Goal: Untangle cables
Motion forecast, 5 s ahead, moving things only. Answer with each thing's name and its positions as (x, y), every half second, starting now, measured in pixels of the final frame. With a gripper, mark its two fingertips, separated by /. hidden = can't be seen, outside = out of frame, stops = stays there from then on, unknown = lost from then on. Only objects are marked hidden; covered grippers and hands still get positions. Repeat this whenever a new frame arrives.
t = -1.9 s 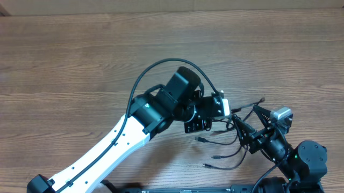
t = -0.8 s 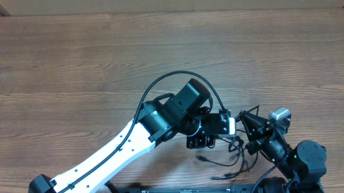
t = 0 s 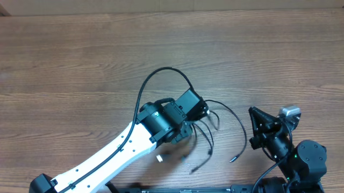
black USB cable: (198, 131) (210, 120) (237, 107) (239, 109) (222, 99) (195, 80) (195, 80) (219, 76) (230, 88) (235, 99) (240, 109)
thin black cable with small plugs: (203, 135) (213, 123) (236, 110) (234, 110) (220, 99) (198, 81) (193, 81) (216, 78) (228, 88) (237, 96) (243, 104)
black cable with silver plugs: (218, 121) (219, 115) (235, 103) (238, 104) (224, 90) (198, 67) (191, 65) (215, 64) (227, 75) (238, 85) (249, 94)
robot's left gripper: (177, 121)/(177, 121) (194, 108)/(194, 108) (218, 98)/(218, 98) (228, 107)/(228, 107) (216, 106)/(216, 106) (177, 69)/(177, 69) (175, 67)/(175, 67) (199, 63)/(199, 63) (212, 75)/(212, 75) (225, 91)/(226, 91) (236, 98)/(236, 98)
robot's right gripper: (251, 108)/(251, 108) (248, 109)/(258, 106) (240, 112)/(256, 106) (241, 111)/(256, 106) (243, 111)/(258, 107) (251, 108)/(267, 108) (239, 109)/(254, 103) (237, 111)/(247, 104) (239, 110)/(245, 105) (239, 110)/(245, 105) (237, 112)/(247, 104)

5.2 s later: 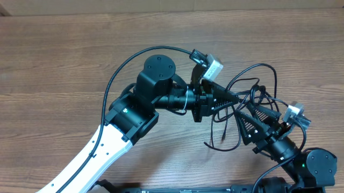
black USB cable: (243, 112) (245, 114) (247, 116) (244, 113) (230, 103) (212, 102) (189, 101) (184, 94) (196, 90) (208, 92) (214, 95)
thin black cable with small plugs: (245, 106) (244, 107) (245, 112) (247, 106) (227, 91) (204, 85) (179, 88) (173, 84) (186, 81) (201, 85) (211, 89)
black cable with silver plugs: (252, 96) (251, 98) (253, 100) (249, 93) (226, 79) (199, 74) (170, 78) (164, 71) (181, 66) (199, 70) (210, 76)
robot's left gripper: (237, 100)/(237, 100) (236, 101)/(237, 101) (238, 108)/(238, 108) (236, 94)/(236, 94) (206, 64)/(206, 64) (174, 70)/(174, 70) (142, 71)/(142, 70) (150, 60)/(150, 60) (175, 63)/(175, 63) (189, 69)/(189, 69) (202, 73)/(202, 73)
robot's right gripper: (236, 112)/(248, 103) (237, 112)/(247, 104) (243, 107)/(243, 107) (243, 107)/(243, 107) (242, 108)/(242, 108) stops

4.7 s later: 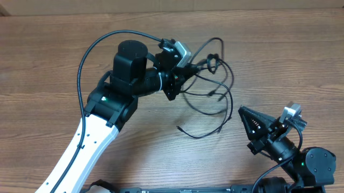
black USB cable: (212, 94) (215, 95) (216, 106) (229, 115) (236, 122) (238, 125) (236, 123) (227, 124) (216, 127) (209, 128) (215, 123)
thin black cable with small plugs: (207, 87) (214, 90) (217, 103) (227, 109) (234, 115) (236, 119) (234, 120) (226, 123) (215, 127) (209, 128) (213, 124)
black cable with silver plugs: (207, 72) (212, 78) (214, 90) (230, 100) (240, 109) (242, 114) (240, 113) (228, 113) (210, 115) (201, 116) (205, 113)
robot's left gripper: (198, 70)/(198, 70) (202, 74)/(203, 74) (203, 86)/(203, 86) (221, 98)/(221, 98) (233, 106)/(233, 107) (235, 112)/(235, 112) (234, 110)/(234, 110) (219, 95)/(219, 95) (203, 103)/(203, 103) (187, 107)/(187, 107) (197, 98)/(197, 99)
robot's right gripper: (241, 109)/(241, 109) (241, 109)/(241, 109) (241, 109)/(241, 109) (235, 114)/(242, 107) (233, 116)/(241, 108) (235, 114)/(242, 108) (239, 111)/(239, 111) (237, 112)/(237, 112) (233, 115)/(233, 115) (234, 118)/(234, 118) (238, 112)/(244, 107)

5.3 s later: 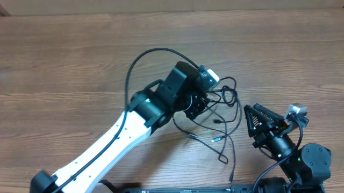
black USB cable: (221, 119) (221, 119) (199, 117) (195, 118) stops
thin black cable with small plugs: (218, 121) (223, 118) (205, 114) (199, 113) stops
black cable with silver plugs: (211, 110) (214, 106) (195, 105) (189, 105) stops
robot's left gripper: (206, 95)/(206, 96) (211, 95)/(211, 95) (194, 81)/(214, 106) (187, 80)/(209, 104) (157, 81)/(184, 95) (159, 84)/(187, 97) (175, 83)/(201, 98) (185, 84)/(208, 102) (183, 94)/(202, 115) (183, 101)/(199, 118) (186, 97)/(200, 113)
robot's right gripper: (246, 107)/(254, 105) (246, 106)/(256, 104) (245, 106)/(256, 104) (245, 106)/(256, 104) (244, 105)/(255, 104) (225, 82)/(233, 82) (214, 94)/(223, 94) (218, 99)/(230, 97) (213, 101)/(226, 98) (211, 102)/(223, 99) (210, 103)/(224, 100)

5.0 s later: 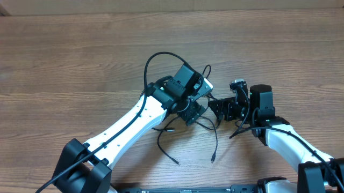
black USB cable: (196, 118) (194, 118) (188, 115) (193, 110) (201, 110) (203, 107) (220, 107) (241, 115) (250, 99) (263, 99) (276, 98)
thin black cable with small plugs: (199, 113) (198, 113) (191, 110) (177, 110) (162, 110) (148, 106) (143, 101) (138, 96) (141, 88) (144, 88) (146, 87)
black cable with silver plugs: (188, 106) (187, 106) (176, 100) (163, 98) (153, 98) (139, 96) (136, 94) (131, 87) (127, 83) stops
robot's left gripper: (186, 97)/(200, 113) (187, 97)/(199, 110) (175, 95)/(176, 95) (150, 90)/(150, 90) (137, 88)/(137, 88) (117, 86)/(117, 86) (112, 85)/(113, 85) (106, 81)/(107, 81) (121, 80)/(122, 80) (131, 81)/(131, 81) (131, 81)/(131, 81)
robot's right gripper: (210, 103)/(224, 100) (214, 106)/(217, 105) (210, 104)/(210, 104) (210, 98)/(210, 98) (232, 119)/(232, 119) (247, 111)/(247, 111) (272, 98)/(272, 98) (301, 97)/(301, 97) (278, 59)/(278, 59) (280, 48)/(280, 48) (322, 62)/(322, 62)

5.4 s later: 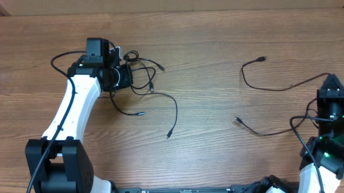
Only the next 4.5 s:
black USB cable: (286, 98) (273, 102) (260, 107) (252, 100) (252, 75) (283, 55) (303, 51) (312, 56) (318, 60) (319, 63)
thin black cable with small plugs: (148, 87) (149, 87) (149, 86) (149, 86) (149, 86) (150, 86) (151, 87) (153, 87) (155, 87) (156, 87)
robot's left gripper: (132, 80)/(132, 80) (131, 79)/(132, 79) (131, 77)/(132, 77) (131, 77)/(132, 77) (133, 76)/(133, 76) (133, 78)/(133, 78) (138, 79)/(138, 79) (142, 81)/(142, 81) stops
robot's right gripper: (332, 76)/(332, 76) (322, 77)/(322, 77) (276, 88)/(276, 88) (267, 82)/(267, 82) (277, 42)/(277, 42) (316, 20)/(316, 20) outside outside outside outside

